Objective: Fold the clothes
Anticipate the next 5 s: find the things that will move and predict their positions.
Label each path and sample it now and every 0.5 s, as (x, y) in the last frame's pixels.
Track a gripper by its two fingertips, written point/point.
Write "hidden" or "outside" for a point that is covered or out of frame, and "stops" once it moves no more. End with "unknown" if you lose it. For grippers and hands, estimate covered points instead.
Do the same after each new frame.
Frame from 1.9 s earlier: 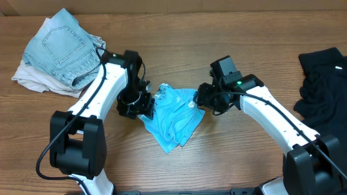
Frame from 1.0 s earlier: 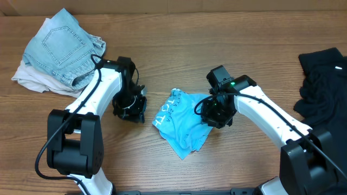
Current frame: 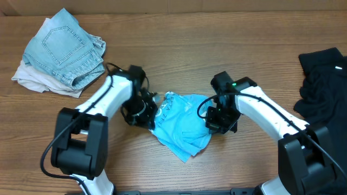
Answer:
light blue T-shirt: (182, 123) (177, 122) (177, 122) (177, 122) (152, 80) (127, 37) (61, 39) (55, 42) stops
robot's left gripper: (154, 130)/(154, 130) (139, 124)/(149, 124) (141, 104)/(162, 105) (160, 112)/(176, 112) (174, 121)/(175, 120) (116, 34)/(118, 34) (47, 39)/(57, 22) (20, 63)/(28, 40) (62, 34)/(96, 44) (70, 67)/(114, 87) (71, 63)/(114, 81)
robot's right gripper: (210, 134)/(210, 134) (204, 125)/(216, 128) (193, 115)/(194, 115) (192, 120)/(192, 120) (195, 124)/(196, 124) (197, 104)/(198, 105) (198, 105)/(199, 105) (200, 107)/(201, 108) (214, 76)/(225, 77) (230, 86)/(259, 82) (238, 85)/(274, 76)

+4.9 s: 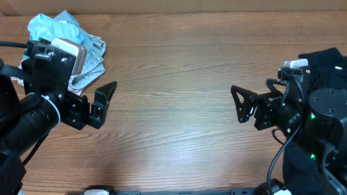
robot's left gripper: (71, 64)/(114, 82) (72, 61)/(114, 80) (72, 61)/(114, 79) (72, 61)/(114, 79) (72, 61)/(114, 79) (61, 29)/(109, 50) (76, 81)/(116, 94) (88, 108)/(122, 114) (99, 112)/(129, 117) stops
robot's right gripper: (233, 88)/(266, 81) (289, 90)/(329, 93) (250, 110)/(280, 105) (244, 114)/(271, 108) stops

